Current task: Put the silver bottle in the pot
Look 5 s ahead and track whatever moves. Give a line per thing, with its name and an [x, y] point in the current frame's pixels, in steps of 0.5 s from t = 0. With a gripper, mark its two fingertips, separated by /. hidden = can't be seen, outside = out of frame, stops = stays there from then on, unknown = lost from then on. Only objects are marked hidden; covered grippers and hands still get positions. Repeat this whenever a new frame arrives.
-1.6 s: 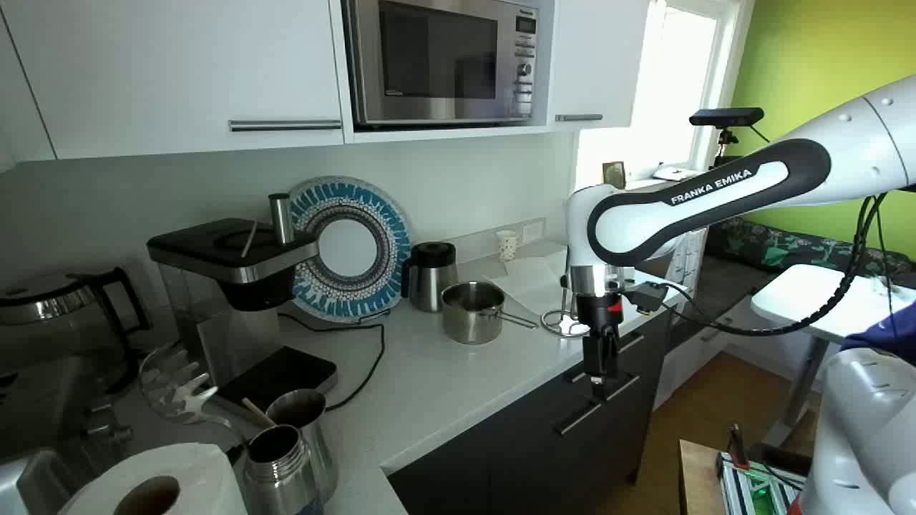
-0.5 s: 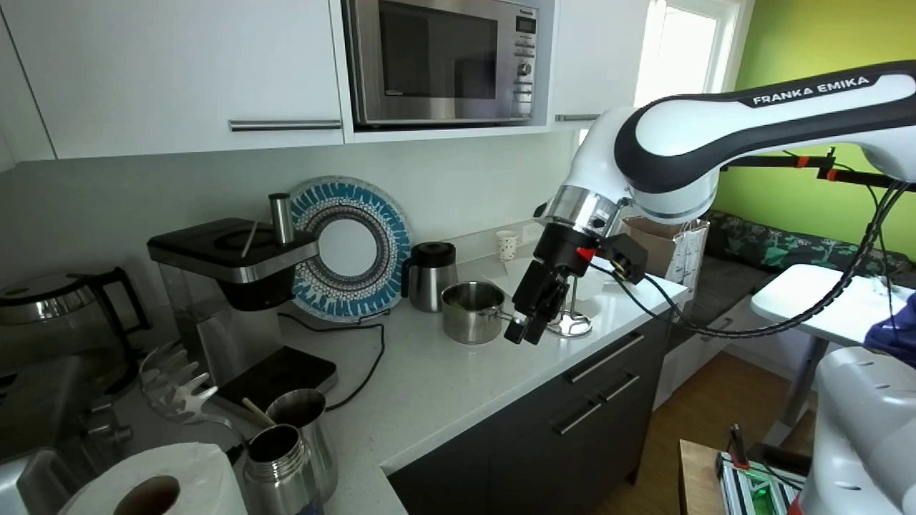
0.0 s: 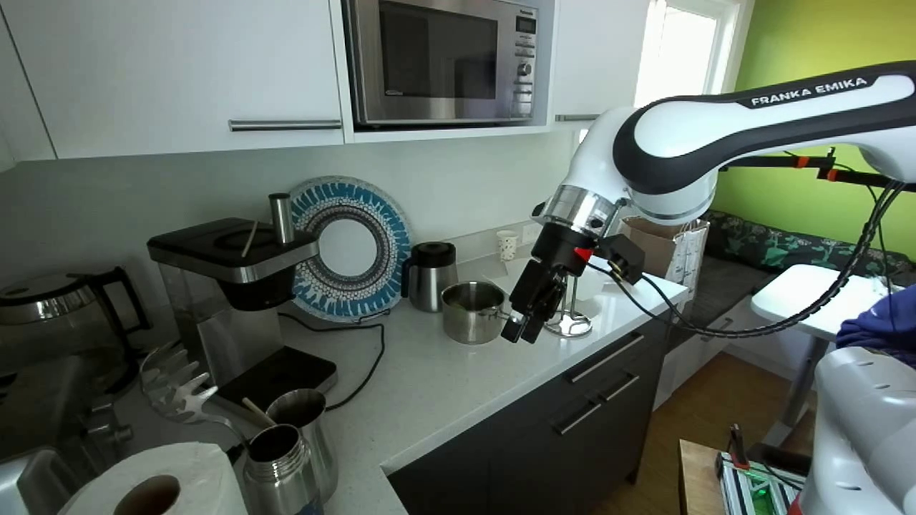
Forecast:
metal pasta spoon: [212, 409] [212, 409] [212, 409] [212, 409] [212, 409] [212, 409] [212, 409] [212, 409] [212, 409] [215, 409] [233, 405]
gripper: [527, 341]/[510, 341] [471, 324]/[451, 330] [409, 338]/[388, 361] [406, 340]/[383, 366] [370, 352]/[340, 387] [344, 375]/[302, 413] [334, 382]/[280, 416] [331, 386]/[277, 421] [328, 401]/[275, 439] [325, 413]/[278, 448] [323, 431]/[302, 449]

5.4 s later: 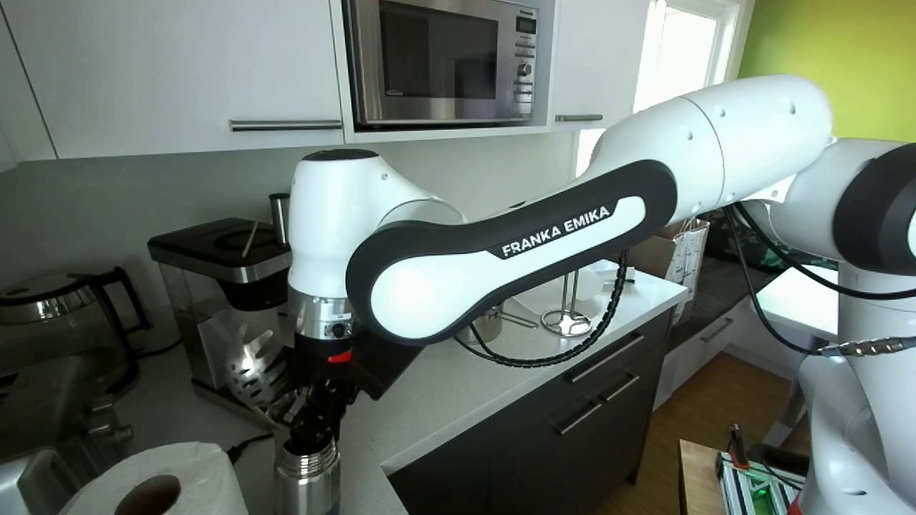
silver and blue bottle: [309, 501] [314, 471] [348, 426] [383, 376] [410, 335] [433, 307] [456, 284] [474, 269] [478, 281] stops
metal pasta spoon: [272, 401] [267, 372] [298, 332] [346, 302] [381, 274] [405, 251] [427, 232] [446, 220] [453, 231] [456, 236] [453, 243]
gripper: [331, 436]/[323, 444] [334, 400]/[328, 407] [357, 360]/[352, 366] [390, 316]/[387, 322] [409, 302]/[405, 307] [447, 247]/[443, 251] [461, 223]/[456, 226] [482, 232]/[478, 235] [492, 254]/[487, 257] [495, 258]/[488, 260] [503, 264]/[478, 271]

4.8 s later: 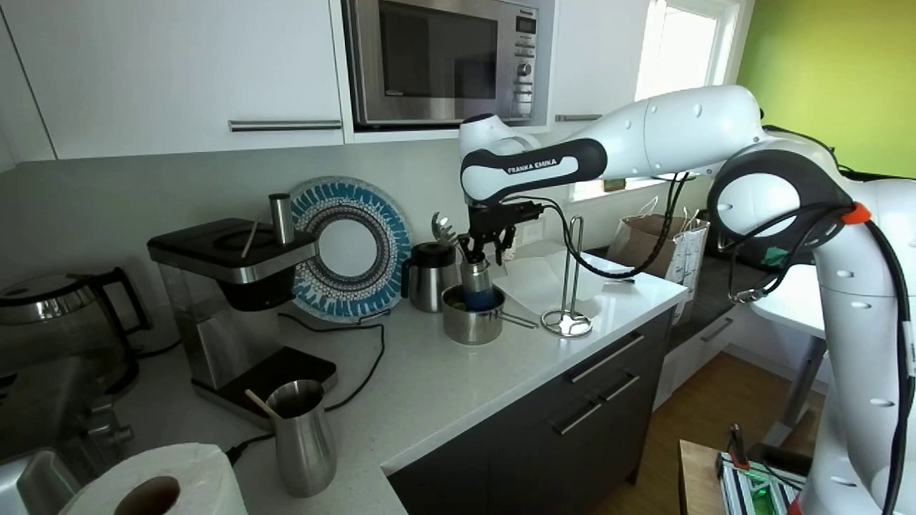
silver and blue bottle: [477, 288] [475, 287] [475, 286] [480, 281] [465, 281] [456, 295] [459, 304] [457, 307] [448, 305] [439, 309] [438, 310]
steel pot with handle: [474, 312] [474, 312] [474, 312] [476, 310] [459, 316] [443, 333] [445, 341] stops
metal pasta spoon: [454, 242] [452, 246] [454, 249] [468, 236] [468, 228] [460, 234] [452, 241] [439, 246] [417, 255] [394, 271] [389, 275]
gripper: [499, 263]/[482, 268] [506, 263]/[474, 272] [497, 272]/[479, 277] [499, 275]/[490, 275] [489, 278]/[482, 275] [470, 292]/[466, 290] [479, 291]/[475, 291] [477, 296]/[464, 298] [482, 270]/[449, 273] [481, 236]/[446, 237] [467, 229]/[436, 232]

